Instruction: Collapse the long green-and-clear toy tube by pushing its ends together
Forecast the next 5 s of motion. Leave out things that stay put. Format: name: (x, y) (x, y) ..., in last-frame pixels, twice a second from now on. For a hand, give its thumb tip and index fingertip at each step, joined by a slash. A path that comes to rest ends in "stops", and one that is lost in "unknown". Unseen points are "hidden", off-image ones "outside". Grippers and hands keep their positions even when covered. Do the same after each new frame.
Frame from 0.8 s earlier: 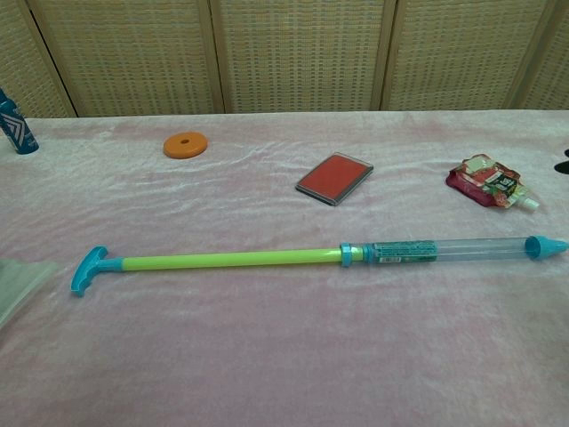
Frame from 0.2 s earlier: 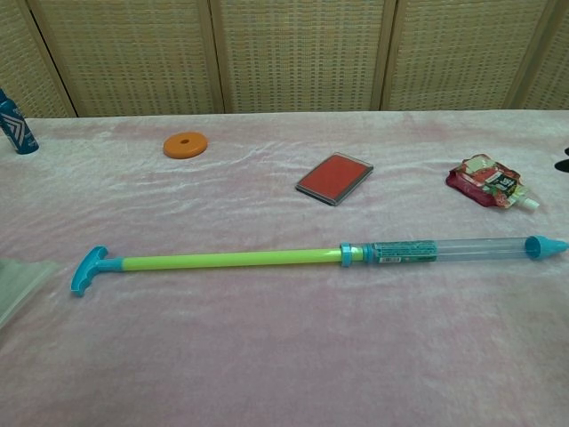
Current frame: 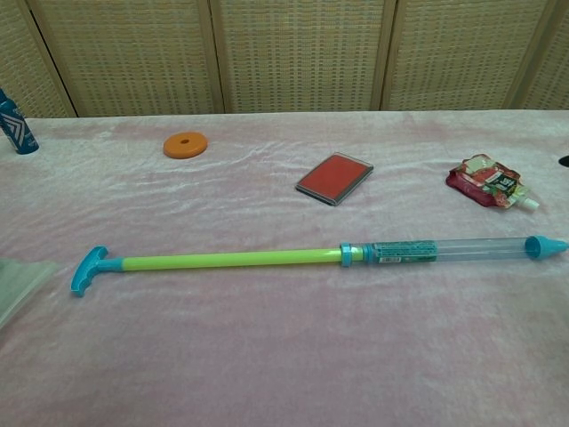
green-and-clear toy tube with blue ends: (321, 256) (321, 256) (321, 256) (321, 256) (321, 256) (323, 257) (327, 233) (325, 183) (312, 171) (302, 163) (301, 150)
left robot hand: outside outside outside (81, 253)/(102, 220) (116, 274)/(132, 246) (127, 276)/(138, 255) (123, 254)/(131, 238) (106, 210)/(114, 194) (96, 191)/(105, 175) (93, 179)/(102, 163) (90, 171)/(99, 155)
right robot hand: (560, 161)/(567, 147) (563, 158)/(567, 144) (562, 161)/(567, 147) (562, 163)/(567, 149) outside outside outside outside (567, 189)/(546, 97) (538, 163)/(508, 83) (508, 175)/(475, 115)

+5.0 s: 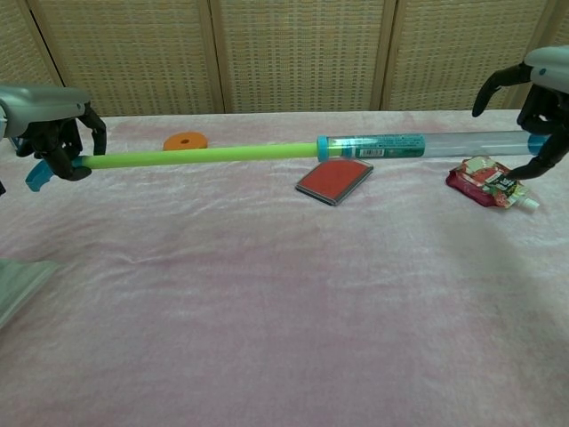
green-and-clear toy tube with blue ends: (301, 150) (309, 140) (312, 133) (309, 136) (310, 146) (305, 162) (297, 176) (291, 183) (301, 204) (307, 213) (307, 212)
left robot hand: (90, 171)/(99, 155) (93, 164)/(102, 148) (89, 158)/(98, 143) (94, 157)/(104, 142) (122, 163)/(131, 148) (152, 175)/(161, 160) (169, 186)/(178, 171) (171, 189)/(180, 173) (179, 190)/(194, 173) (132, 219)/(171, 145) (95, 214)/(146, 113)
right robot hand: (508, 175)/(475, 115) (513, 149)/(502, 117) (525, 137)/(522, 114) (517, 143)/(512, 119) (491, 157)/(485, 134) (445, 175)/(438, 151) (410, 192)/(405, 165) (393, 205)/(385, 179) (392, 213)/(380, 182) (450, 229)/(413, 157) (520, 245)/(473, 129)

